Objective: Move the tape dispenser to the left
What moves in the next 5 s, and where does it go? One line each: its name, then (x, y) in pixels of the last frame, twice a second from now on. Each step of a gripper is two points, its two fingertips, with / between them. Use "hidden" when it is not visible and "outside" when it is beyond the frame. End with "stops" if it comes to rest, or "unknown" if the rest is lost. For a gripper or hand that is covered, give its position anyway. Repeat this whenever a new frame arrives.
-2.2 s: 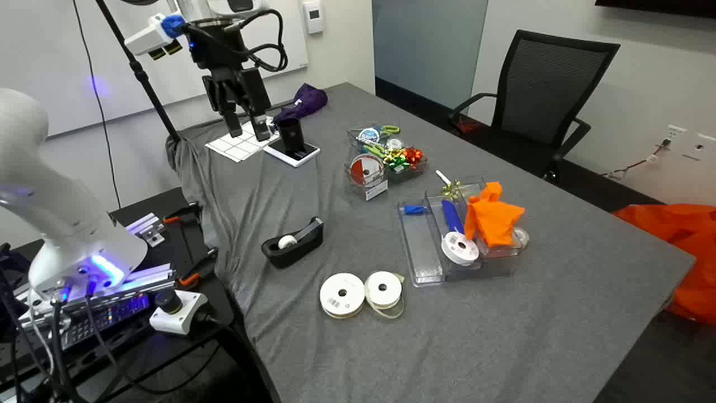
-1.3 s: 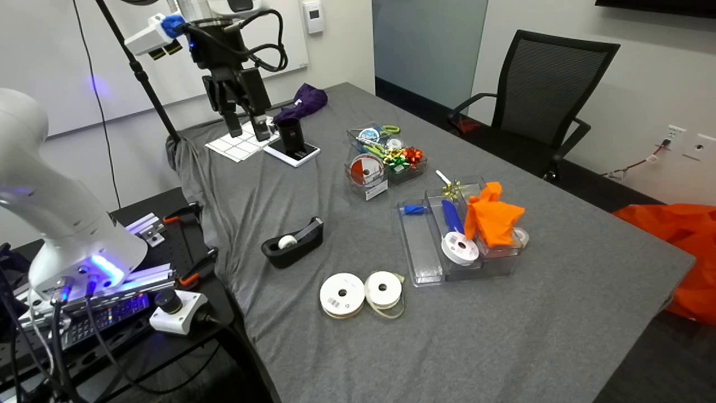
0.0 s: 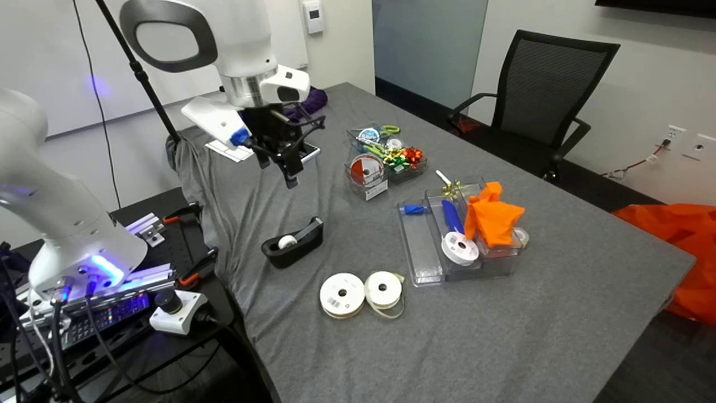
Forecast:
gripper: (293, 185)/(267, 168) (301, 212)/(278, 191) (301, 235)/(279, 214) (302, 236)/(280, 214) (303, 247)/(281, 227) (302, 256)/(281, 236) (302, 256)/(280, 236) (299, 258)/(276, 238) (295, 259)/(271, 240) (288, 253)/(261, 235) (291, 256)/(267, 236)

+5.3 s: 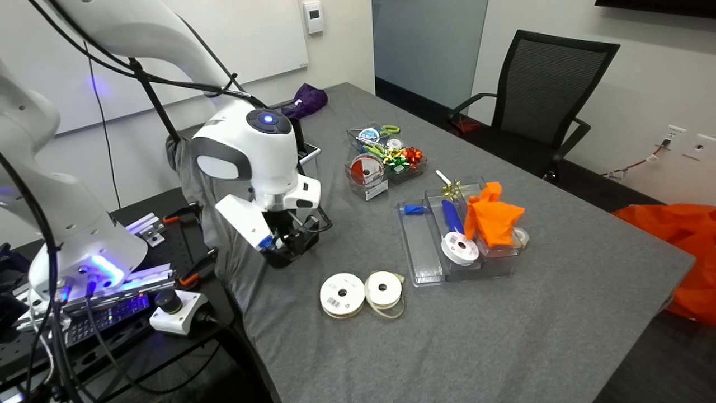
black tape dispenser: (290, 244) (290, 244) (291, 245) (290, 242) (285, 238) (281, 234) (281, 235) (282, 236) (283, 234) (279, 214) (275, 185)
gripper: (293, 257)/(272, 237) (291, 260)/(273, 242) (290, 262)/(276, 247) (291, 252)/(277, 239) (293, 233)/(279, 221) (281, 244)/(268, 229) (280, 249)/(268, 234) (284, 250)/(273, 236) (286, 250)/(275, 235) (281, 230)/(269, 216) (276, 196)/(266, 182)

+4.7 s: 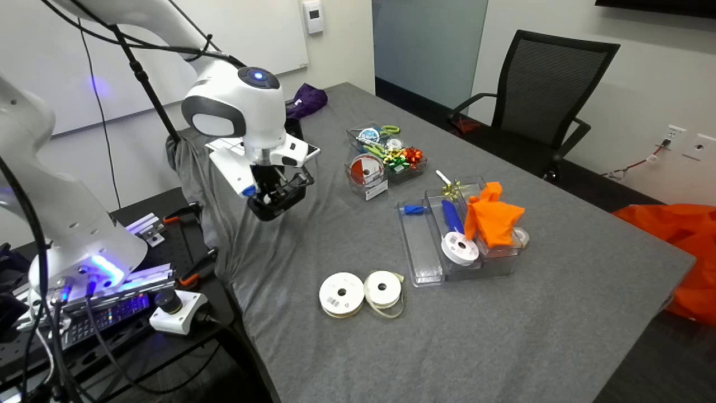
black tape dispenser: (276, 199) (274, 172) (272, 169) (275, 166) (283, 166) (288, 169) stops
gripper: (279, 213)/(267, 199) (274, 185)/(265, 171) (273, 182)/(265, 168) (270, 178)/(265, 166) (279, 174)/(277, 162) (282, 180)/(282, 167) (284, 179)/(285, 163) (285, 179)/(283, 161) (281, 174)/(273, 156) (273, 173)/(261, 155) (281, 182)/(267, 166)

